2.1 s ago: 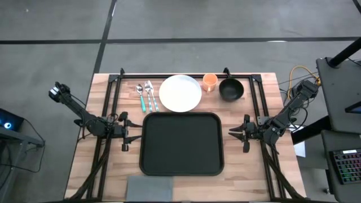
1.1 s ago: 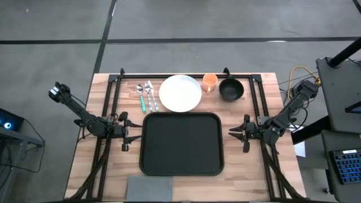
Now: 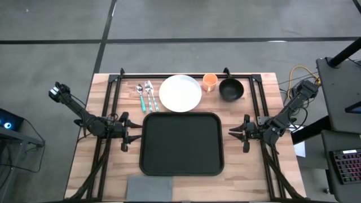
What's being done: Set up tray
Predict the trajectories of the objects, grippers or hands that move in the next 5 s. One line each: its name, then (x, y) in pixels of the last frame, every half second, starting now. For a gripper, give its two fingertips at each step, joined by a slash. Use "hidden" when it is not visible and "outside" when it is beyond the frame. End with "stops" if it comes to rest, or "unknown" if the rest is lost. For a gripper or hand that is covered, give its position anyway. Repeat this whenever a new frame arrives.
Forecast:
robot's right gripper: (228, 133)/(229, 131) (230, 130)/(230, 125) (232, 92)/(238, 84) (214, 68)/(220, 64) (209, 71)/(215, 69) (210, 75)/(216, 72) (210, 76)/(216, 74) (212, 80)/(218, 78) (206, 92)/(212, 89) stops

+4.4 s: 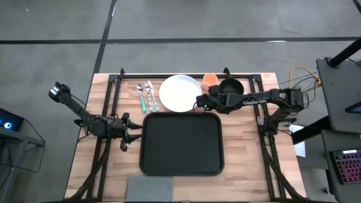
orange mug: (210, 82) (210, 82) (209, 82) (209, 83) (207, 89) (196, 110) (179, 126) (167, 130) (159, 133) (157, 131) (155, 122)
robot's left gripper: (144, 129)/(144, 136) (144, 129)/(144, 136) (144, 129)/(144, 136) (144, 129)/(144, 136) (144, 129)/(144, 136) (145, 129)/(145, 137) (146, 127)/(144, 134) (153, 131)/(148, 136) (153, 133)/(149, 138) (151, 134)/(151, 135) (150, 129)/(150, 129)
robot's right gripper: (205, 94)/(213, 93) (205, 92)/(212, 91) (205, 91)/(212, 91) (207, 91)/(207, 90) (209, 94)/(210, 94) (201, 116)/(202, 116) (189, 133)/(189, 132) (175, 136)/(175, 135) (167, 138)/(167, 136) (167, 136)/(166, 133) (178, 134)/(179, 124)

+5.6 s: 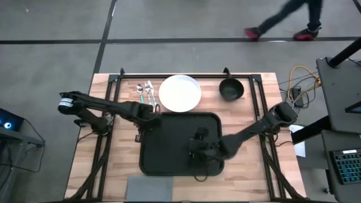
robot's left gripper: (147, 127)/(147, 127) (149, 131)/(149, 131) (152, 128)/(151, 131) (157, 120)/(156, 124) (150, 119)/(149, 124) (145, 123)/(145, 128) (143, 124)/(143, 128) (142, 116)/(141, 119) (145, 119)/(145, 122) (148, 121)/(148, 125) (149, 129)/(148, 133)
robot's right gripper: (185, 146)/(188, 138) (188, 152)/(191, 144) (187, 153)/(190, 145) (183, 137)/(188, 130) (174, 124)/(176, 118) (174, 113)/(176, 108) (173, 122)/(174, 117) (167, 126)/(168, 122) (165, 131)/(166, 127) (162, 130)/(162, 126) (163, 129)/(163, 125)

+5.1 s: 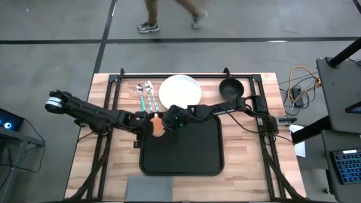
robot's left gripper: (149, 132)/(149, 136) (155, 136)/(154, 140) (153, 127)/(152, 131) (148, 119)/(149, 123) (144, 115)/(144, 120) (143, 116)/(144, 120) (143, 118)/(144, 122) (140, 124)/(141, 128) (141, 124)/(141, 129) (141, 124)/(141, 129) (140, 112)/(141, 116)
robot's right gripper: (163, 129)/(164, 124) (163, 130)/(164, 126) (163, 128)/(164, 124) (158, 132)/(159, 126) (151, 139)/(151, 132) (153, 137)/(153, 131) (157, 135)/(157, 135) (163, 134)/(162, 134) (163, 130)/(162, 129) (163, 131)/(160, 129) (166, 133)/(163, 128)

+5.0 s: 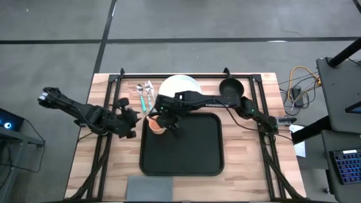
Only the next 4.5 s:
robot's left gripper: (140, 112)/(141, 116) (142, 110)/(143, 114) (148, 109)/(148, 113) (148, 111)/(148, 114) (145, 119)/(145, 122) (144, 108)/(145, 112) (145, 111)/(146, 115) (148, 110)/(149, 114) stops
robot's right gripper: (166, 133)/(163, 128) (179, 156)/(176, 151) (178, 177)/(175, 172) (178, 184)/(175, 179) (179, 183)/(176, 177) (180, 151)/(180, 145) (186, 129)/(188, 124) (197, 79)/(202, 76) (194, 83)/(198, 81) (196, 83)/(200, 81)

